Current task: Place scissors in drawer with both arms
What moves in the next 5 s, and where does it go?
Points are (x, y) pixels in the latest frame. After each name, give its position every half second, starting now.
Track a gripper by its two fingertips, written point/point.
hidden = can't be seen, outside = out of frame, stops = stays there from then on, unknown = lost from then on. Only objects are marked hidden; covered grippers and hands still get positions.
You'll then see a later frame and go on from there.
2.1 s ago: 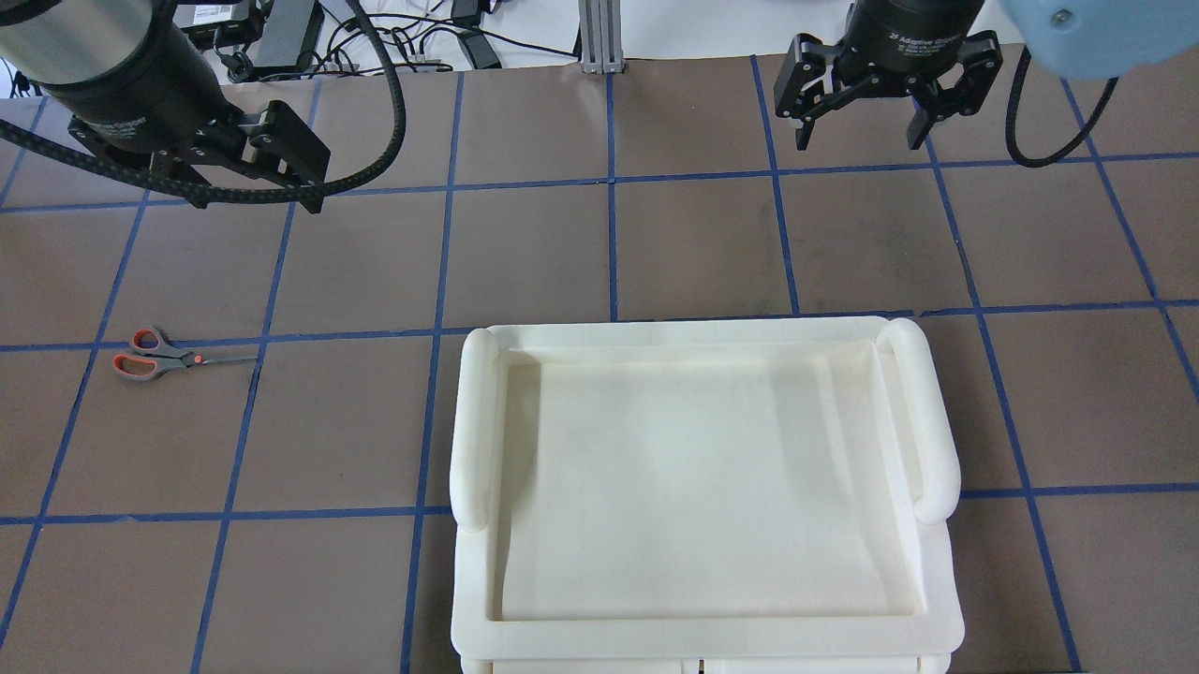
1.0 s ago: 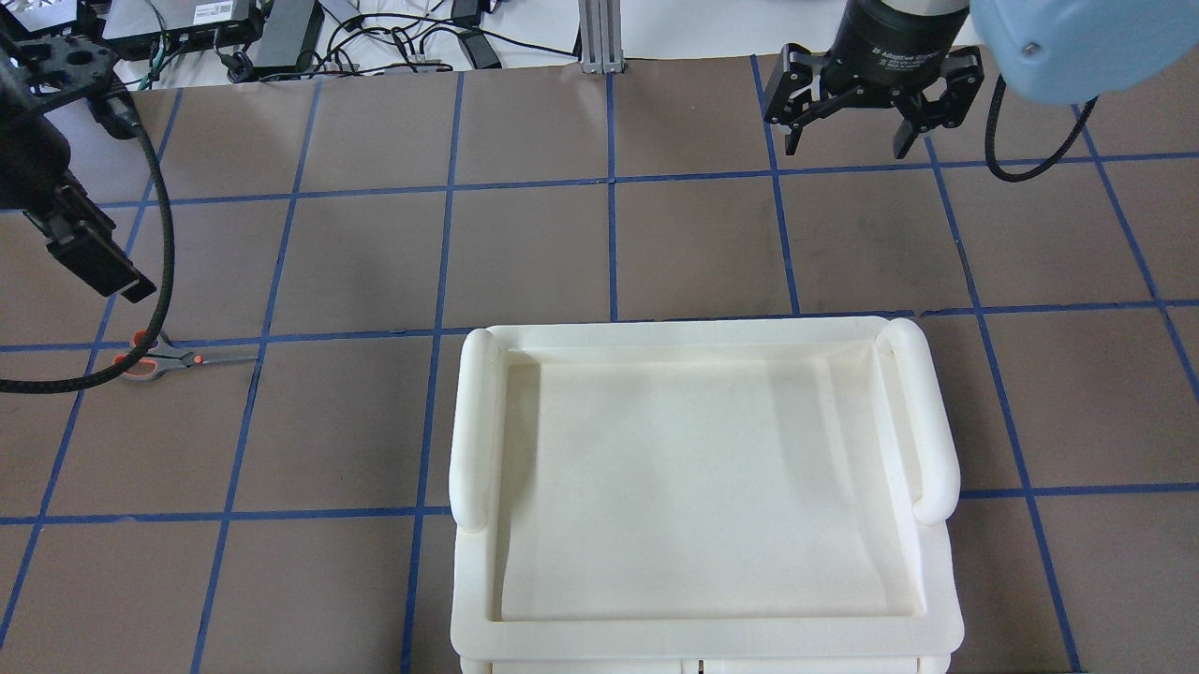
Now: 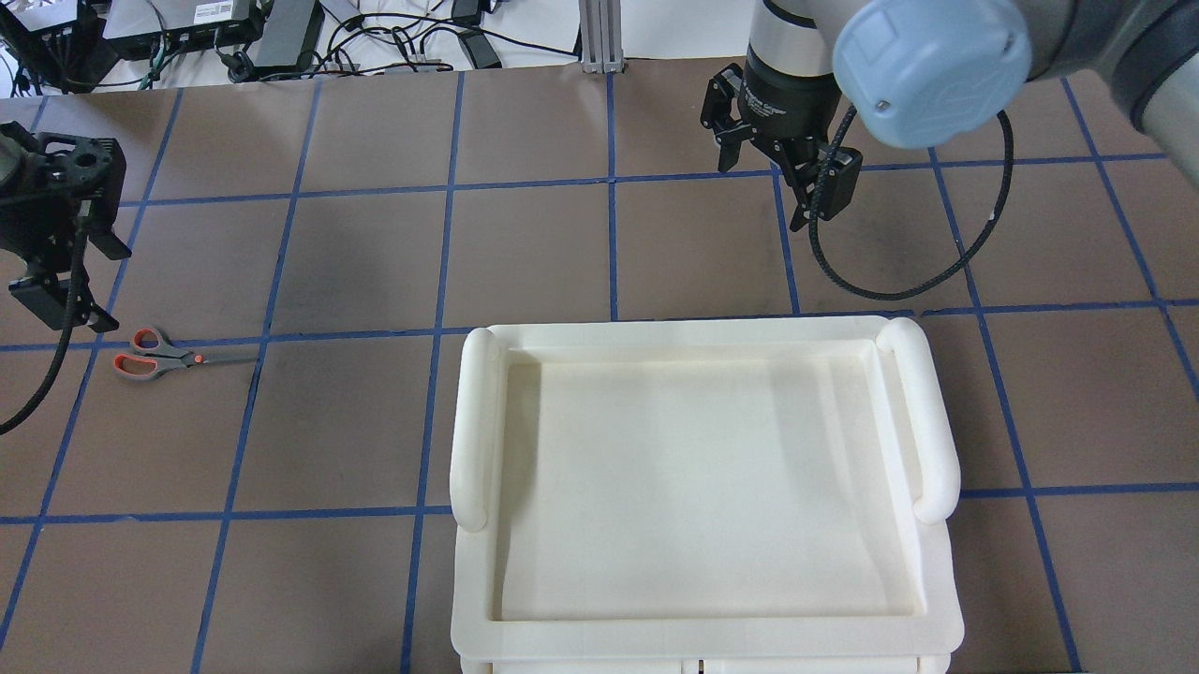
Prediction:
robot's left gripper: (124, 263)/(112, 329) (123, 315)/(101, 373) (139, 305)/(117, 362) (161, 311)/(136, 367) (180, 327)/(158, 384) (185, 328)/(162, 385) (198, 325)/(177, 382) (199, 328)/(178, 385) (198, 330)/(178, 384) (189, 342)/(176, 382) (176, 345)/(166, 376)
robot's right gripper: (731, 170)/(797, 224) (694, 209)/(735, 268) (664, 248)/(685, 306) (658, 278)/(669, 332) (665, 300)/(674, 352) (670, 311)/(677, 361) (668, 321)/(675, 370) (668, 325)/(674, 374) (670, 338)/(677, 386) (666, 333)/(673, 382) (655, 311)/(666, 362)

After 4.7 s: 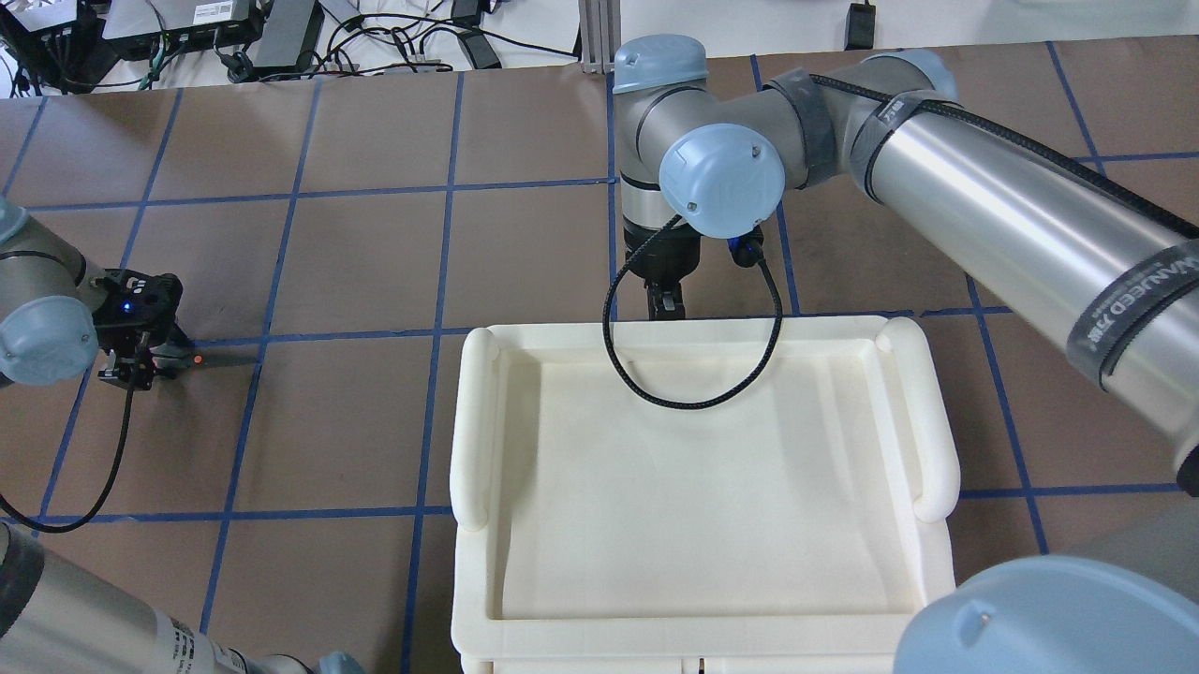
scissors with orange and grey handles: (174, 358) (159, 353) (145, 343) (133, 334) (127, 327) (131, 313) (143, 294) (181, 281) (222, 268) (254, 244) (272, 216)
wooden drawer with white handle: hidden hidden hidden hidden (661, 373) (661, 363) (663, 350) (664, 341) (665, 333) (665, 324) (665, 317)
robot's left gripper: (186, 342)/(174, 379) (167, 348)/(161, 368) (159, 341)/(153, 361) (143, 325)/(137, 345) (135, 318)/(129, 339) (138, 304)/(133, 324) (152, 284)/(147, 305) (176, 272)/(171, 294) (234, 259)/(229, 282) (264, 236)/(260, 260) (282, 205)/(281, 232)
robot's right gripper: (661, 323)/(669, 373) (652, 304)/(665, 355) (648, 293)/(665, 345) (643, 280)/(661, 331) (641, 267)/(659, 318) (642, 257)/(662, 307) (641, 245)/(662, 295) (643, 232)/(665, 281) (650, 228)/(674, 276) (650, 222)/(674, 269) (647, 213)/(671, 260)

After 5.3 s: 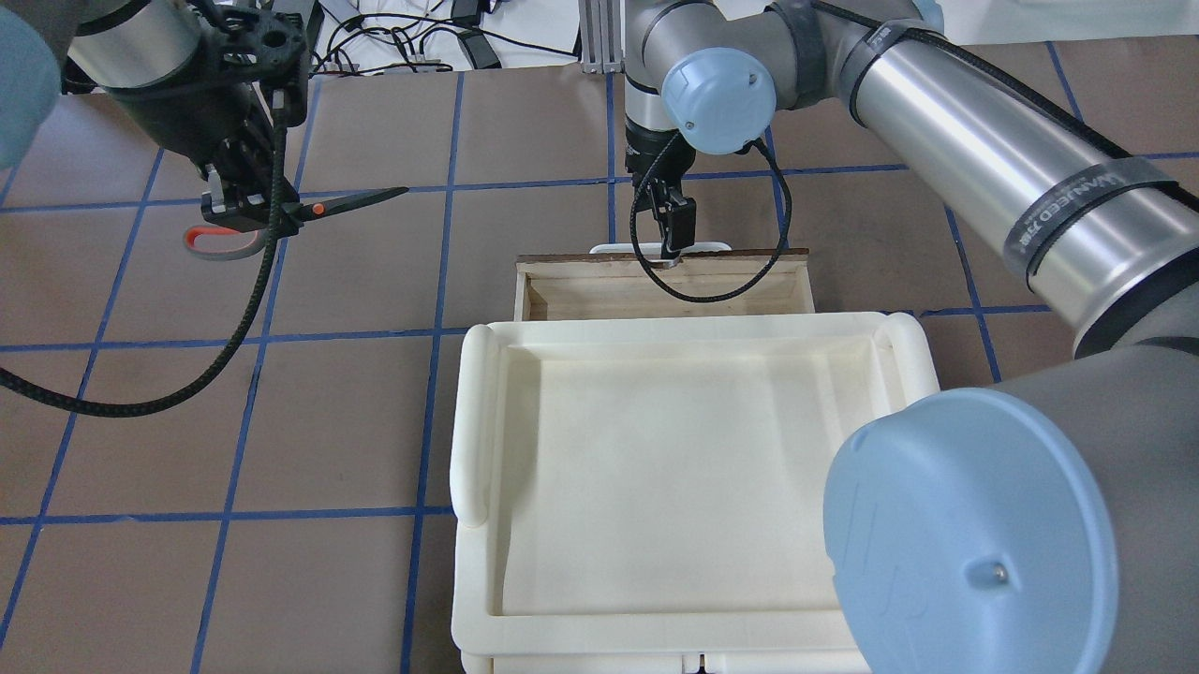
scissors with orange and grey handles: (283, 217) (274, 222) (273, 226) (272, 229) (273, 230) (281, 230) (356, 227) (466, 224) (557, 247) (605, 273) (621, 290)
robot's left gripper: (292, 208)/(292, 234) (286, 210)/(283, 239) (282, 217)/(277, 247) (281, 219)/(276, 249) (283, 220)/(278, 250) (292, 222)/(287, 251) (356, 217)/(355, 246) (476, 215)/(479, 243) (562, 241)/(567, 267) (605, 265)/(611, 290) (623, 283)/(629, 307)
robot's right gripper: (647, 211)/(671, 258) (652, 206)/(677, 253) (653, 206)/(679, 252) (653, 197)/(678, 244) (659, 182)/(687, 230) (711, 140)/(761, 189) (795, 119)/(881, 149) (850, 108)/(954, 110) (892, 86)/(998, 89) (897, 86)/(1005, 89) (900, 94)/(1008, 92)

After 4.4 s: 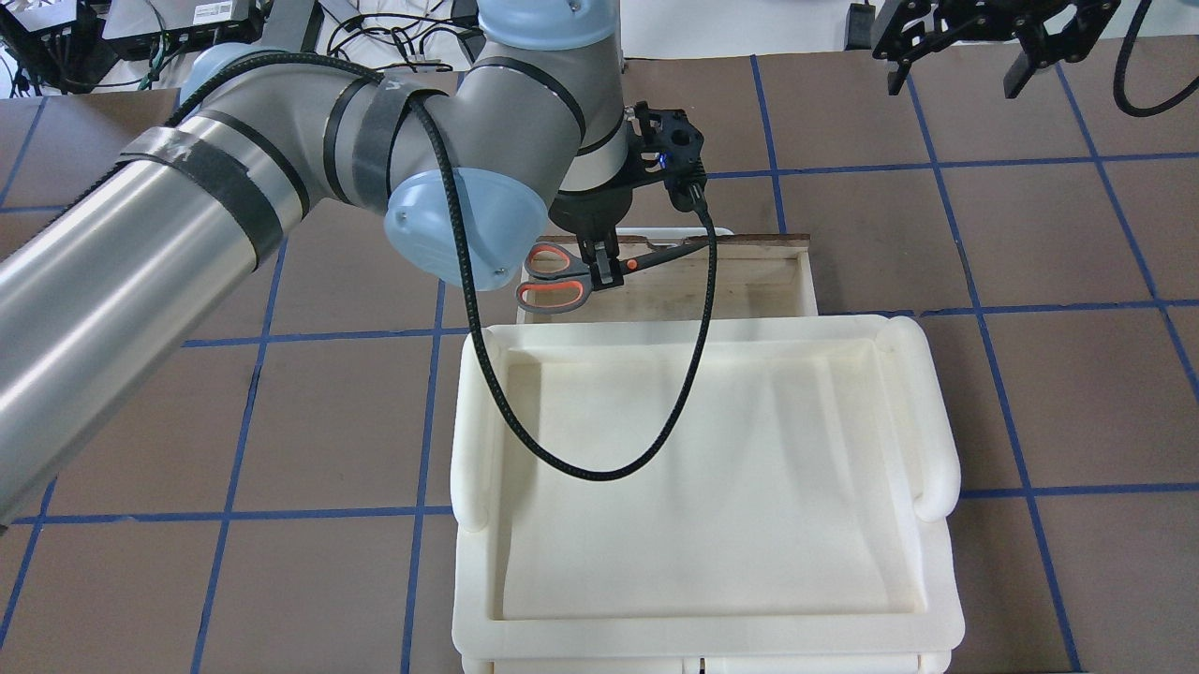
scissors with orange and grey handles: (603, 271) (620, 288) (636, 304) (648, 315) hidden hidden hidden hidden hidden hidden (656, 348)
robot's left gripper: (602, 262)/(607, 288) (622, 281)/(628, 306) (637, 300)/(643, 324) (640, 316)/(646, 340) (642, 337)/(648, 360) (641, 349)/(647, 372) (668, 334)/(677, 372) (685, 310)/(703, 377) (675, 283)/(694, 351) (627, 225)/(651, 293) (515, 203)/(545, 270)
robot's right gripper: (897, 85)/(1005, 88) (900, 93)/(1008, 92) (900, 101)/(1008, 96) (900, 102)/(1007, 98) (902, 104)/(1009, 99) (900, 112)/(1006, 107) stops

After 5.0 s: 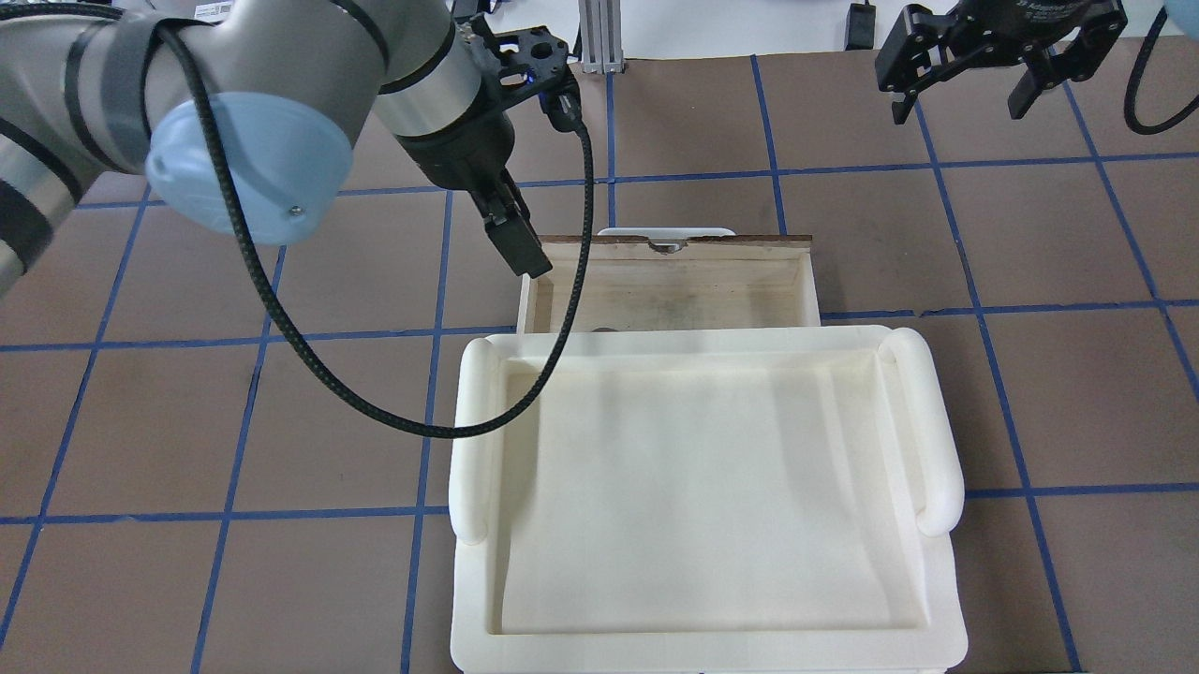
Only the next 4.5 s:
robot's left gripper: (515, 203)/(545, 270) (366, 221)/(406, 277) (287, 268)/(357, 297) (241, 275)/(328, 277) (247, 279)/(337, 277) (253, 265)/(346, 267) (260, 263)/(353, 263) stops
robot's right gripper: (901, 114)/(1009, 110) (865, 117)/(969, 119) (861, 138)/(964, 142) (857, 151)/(963, 151) (853, 153)/(960, 156) stops

